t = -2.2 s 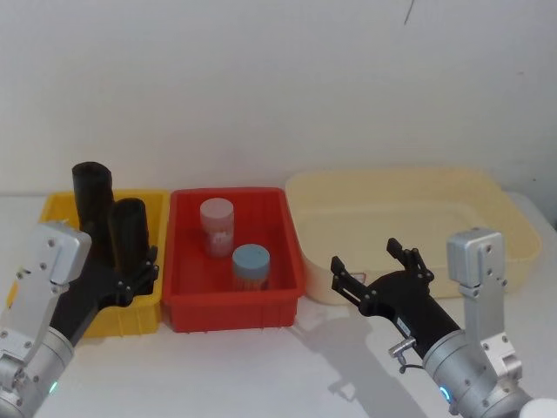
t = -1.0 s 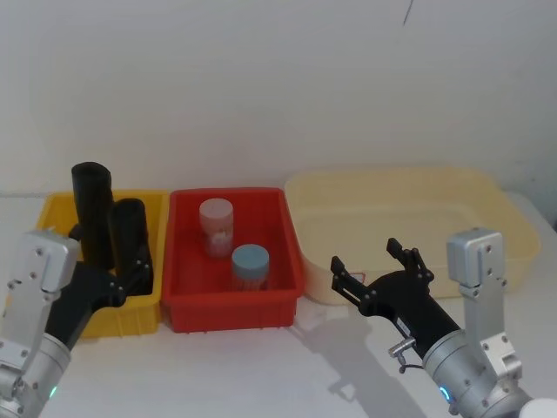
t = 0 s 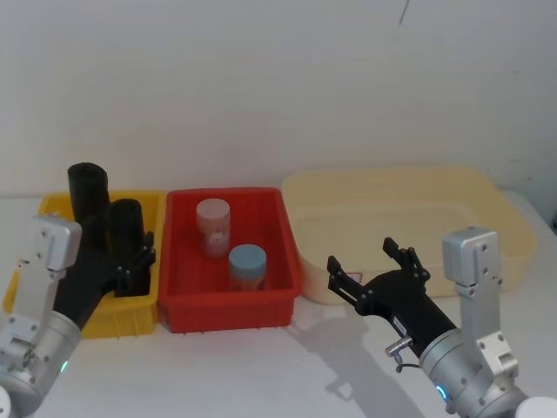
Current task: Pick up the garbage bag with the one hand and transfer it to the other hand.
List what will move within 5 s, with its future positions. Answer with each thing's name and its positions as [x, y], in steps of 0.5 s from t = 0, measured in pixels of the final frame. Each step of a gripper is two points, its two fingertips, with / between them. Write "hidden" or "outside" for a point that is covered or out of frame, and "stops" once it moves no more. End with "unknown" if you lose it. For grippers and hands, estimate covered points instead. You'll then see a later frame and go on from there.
black garbage bag roll: [131, 247] [131, 243] [131, 228] [182, 191] [233, 155] [303, 166] [343, 180] [356, 186] [360, 187] [363, 188] [366, 189]
left gripper: [88, 218]/[150, 235] [102, 210]/[146, 220] [106, 189]/[143, 198] [160, 152]/[196, 165] [215, 115]/[250, 132] [288, 122]/[319, 144] [332, 134]/[358, 158] [346, 139]/[371, 162] [350, 140]/[376, 164] [353, 141]/[379, 165] [355, 141]/[380, 165]
right gripper: [332, 260]/[388, 242] [332, 260]/[388, 242] [332, 260]/[388, 242] [332, 260]/[388, 242] [332, 260]/[388, 242] [332, 260]/[388, 242] [332, 260]/[388, 242] [332, 259]/[389, 240] [333, 241]/[391, 225] [333, 222]/[391, 208] [333, 208]/[387, 198]

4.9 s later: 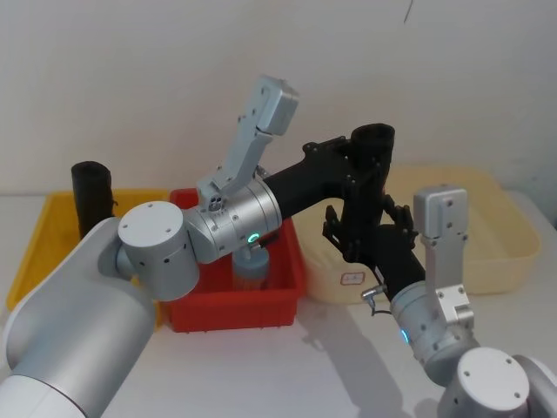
black garbage bag roll: [366, 189] [366, 188] [394, 174] [423, 161] [451, 167] [464, 202] [468, 214] stops
left gripper: [355, 141]/[380, 165] [355, 141]/[380, 165] [355, 138]/[388, 164] [355, 134]/[397, 163] [354, 132]/[399, 163] [352, 132]/[397, 162] [326, 121]/[374, 152] [270, 107]/[324, 140] [185, 102]/[250, 133] [97, 134]/[170, 157] [57, 151]/[134, 170]
right gripper: [330, 210]/[387, 199] [346, 203]/[384, 195] [374, 188]/[412, 182] [402, 174]/[440, 169] [432, 160]/[475, 158] [451, 150]/[506, 151] [435, 147]/[494, 146] [386, 163]/[445, 157] [314, 203]/[371, 189] [268, 230]/[326, 208] [238, 247]/[293, 217]

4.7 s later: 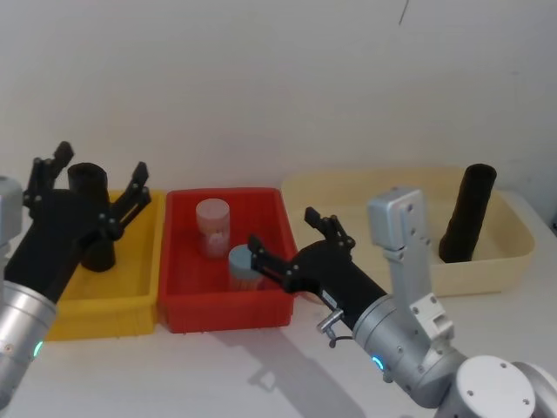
left gripper: [66, 147]/[142, 167] [51, 154]/[129, 172] [36, 160]/[116, 178] [35, 161]/[114, 179] [36, 160]/[115, 178] [37, 160]/[117, 179] [37, 160]/[117, 179] [37, 160]/[117, 179] [37, 160]/[117, 179] [34, 161]/[113, 179] [32, 161]/[112, 179]
right gripper: [252, 239]/[310, 213] [228, 252]/[282, 220] [204, 264]/[255, 226] [211, 256]/[260, 220] [228, 254]/[276, 221] [222, 266]/[267, 231] [220, 265]/[265, 231] [218, 263]/[263, 232] [222, 262]/[266, 232] [225, 268]/[268, 235] [233, 266]/[270, 238]

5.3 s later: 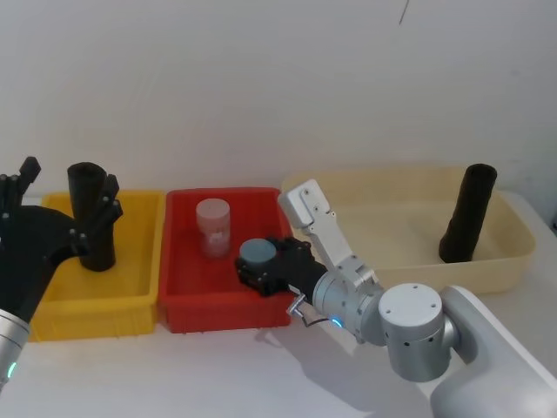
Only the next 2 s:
toothpick jar with blue lid: [256, 266] [257, 248] [271, 205] [325, 168] [365, 183]
right gripper: [238, 263]/[272, 240] [241, 240]/[276, 220] [258, 189]/[294, 175] [312, 148]/[351, 142] [351, 159]/[392, 155]

